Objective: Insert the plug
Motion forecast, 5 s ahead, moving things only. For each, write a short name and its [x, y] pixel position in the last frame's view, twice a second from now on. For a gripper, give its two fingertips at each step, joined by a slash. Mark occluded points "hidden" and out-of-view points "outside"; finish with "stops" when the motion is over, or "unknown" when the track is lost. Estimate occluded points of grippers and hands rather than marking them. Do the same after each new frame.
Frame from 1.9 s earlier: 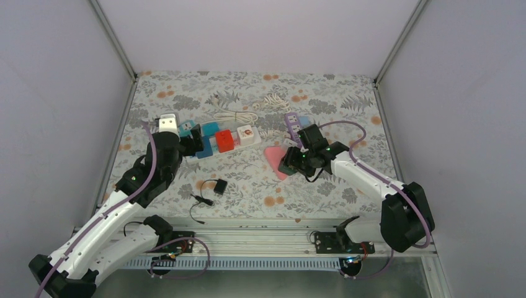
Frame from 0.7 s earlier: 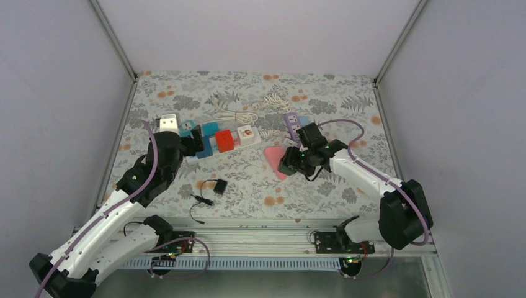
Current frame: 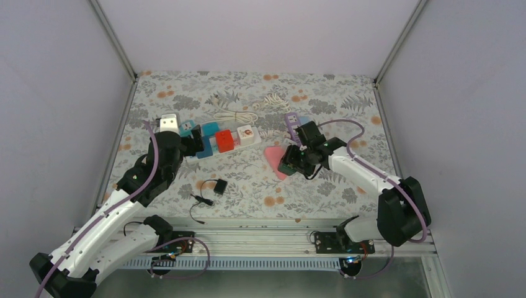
robot's left gripper: [170, 129]/[199, 126] [170, 130]/[199, 126] [170, 130]/[199, 127] [171, 130]/[200, 127] [173, 131]/[202, 128] [173, 131]/[202, 128] [173, 130]/[202, 128] [173, 130]/[202, 128] [174, 130]/[203, 127] [174, 130]/[203, 128] [186, 124]/[214, 124]
robot's right gripper: [282, 162]/[295, 169] [283, 161]/[296, 169] [283, 160]/[296, 169] [282, 159]/[296, 166] [282, 161]/[296, 169] [278, 160]/[293, 168] [278, 163]/[292, 170] [275, 156]/[289, 163] [282, 160]/[300, 167] [283, 156]/[307, 162] [300, 107]/[324, 114]

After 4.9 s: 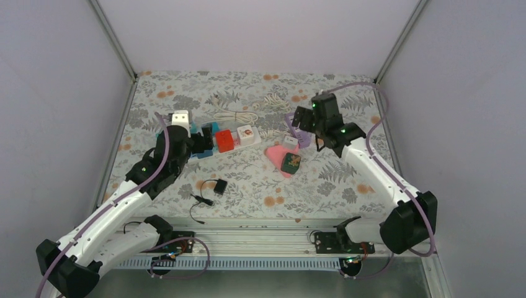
light blue plug: hidden [306, 121] [306, 122] [307, 126] hidden hidden [293, 104] [289, 102] [285, 101] [283, 107] [282, 118]
robot's left gripper: [183, 126]/[211, 125] [212, 120]/[237, 124] [228, 111]/[251, 115] [230, 110]/[253, 115] [229, 110]/[253, 115] [231, 109]/[254, 114] [254, 106]/[277, 113] [271, 100]/[290, 109] [281, 98]/[290, 102] [281, 106]/[287, 111] [279, 119]/[280, 127]
robot's right gripper: [296, 113]/[321, 120] [312, 109]/[327, 117] [304, 112]/[318, 119] [302, 124]/[319, 130] [304, 127]/[316, 130] [302, 116]/[314, 121] [287, 96]/[294, 105] [282, 94]/[287, 104] [281, 93]/[286, 103] [282, 96]/[297, 105] [280, 122]/[292, 120]

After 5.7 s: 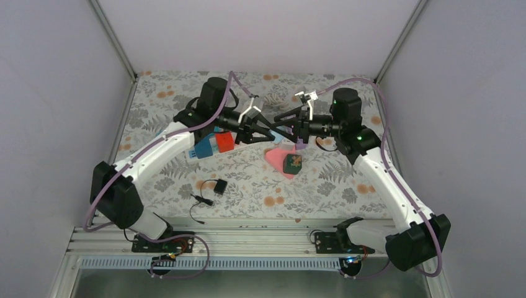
purple power strip: [296, 131] [296, 131] [296, 131] [296, 131] [296, 131] [296, 131] [296, 131] [297, 132] [300, 138] [302, 144] [302, 145]
light blue plug: [279, 135] [282, 124] [284, 113] [288, 101] hidden hidden hidden hidden hidden hidden hidden
robot's left gripper: [275, 131]/[274, 138] [271, 129]/[269, 135] [267, 117]/[266, 134] [235, 98]/[251, 114] [228, 99]/[246, 115] stops
robot's right gripper: [272, 126]/[275, 119] [271, 133]/[272, 127] [273, 126]/[275, 122] [290, 97]/[296, 96] [299, 102]/[305, 102] [295, 114]/[301, 114] [294, 113]/[300, 113] [294, 113]/[300, 113] [295, 116]/[301, 116] [304, 125]/[311, 126] [303, 127]/[310, 129]

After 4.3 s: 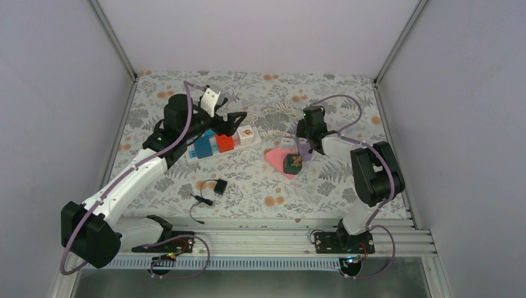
purple power strip: [302, 143] [302, 144] [302, 145] [302, 145] [302, 145] [305, 143] [311, 140] stops
light blue plug: hidden hidden [293, 129] [300, 131] hidden hidden hidden hidden hidden hidden [320, 119]
robot's left gripper: [227, 100]/[246, 114] [226, 100]/[244, 114] [225, 99]/[244, 114] [224, 100]/[243, 114] [223, 99]/[243, 114] [224, 100]/[243, 115] [225, 101]/[244, 115] [225, 102]/[244, 116] [225, 100]/[244, 114] [201, 96]/[227, 100] [177, 98]/[203, 93]
robot's right gripper: [304, 124]/[310, 125] [303, 126]/[309, 128] [298, 123]/[313, 127] [298, 116]/[314, 120] [302, 128]/[309, 130] [303, 127]/[310, 128] [312, 123]/[318, 125] [316, 124]/[323, 126] [316, 124]/[326, 128] [311, 108]/[328, 112] [240, 142]/[258, 136]

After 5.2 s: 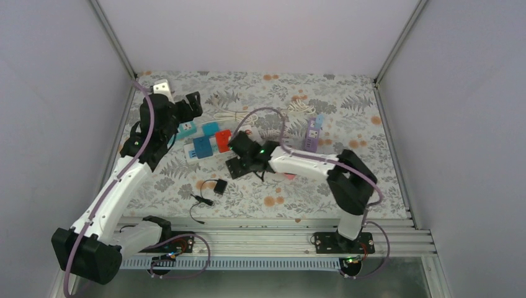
black corded adapter: [220, 187] [220, 187] [220, 187] [223, 162] [225, 134] [222, 126] [220, 127] [195, 126] [170, 124] [172, 121] [181, 121]
robot's left gripper: [172, 100]/[198, 93] [164, 109]/[191, 102] [165, 109]/[192, 102] [171, 109]/[197, 104] [198, 107]/[220, 113] [216, 116]/[229, 128] [225, 123]/[228, 126] [211, 106]/[216, 111] [168, 101]/[174, 105] [176, 112]/[180, 117] [185, 117]/[188, 122]
robot's right gripper: [229, 169]/[248, 161] [210, 189]/[230, 177] [222, 189]/[236, 181] [229, 183]/[238, 178] [225, 142]/[233, 134] [222, 133]/[230, 123] [222, 134]/[229, 124] [226, 127]/[247, 107] [233, 124]/[254, 107] stops

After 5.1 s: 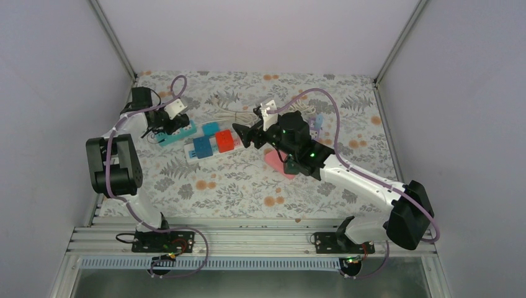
robot's left gripper: [185, 117]/[188, 121] [188, 119]/[191, 123] [189, 119]/[191, 124] [189, 122]/[192, 127] [190, 121]/[193, 125] [191, 120]/[193, 125] [187, 120]/[196, 134] [170, 84]/[188, 103] [123, 62]/[157, 68] [122, 100]/[156, 102] [116, 130]/[151, 131]
robot's right gripper: [233, 125]/[254, 110] [232, 126]/[253, 112] [233, 126]/[253, 112] [233, 126]/[253, 112] [232, 127]/[253, 113] [232, 127]/[253, 113] [232, 125]/[253, 111] [236, 122]/[258, 109] [263, 109]/[290, 106] [325, 124]/[352, 134] [355, 134]/[379, 148]

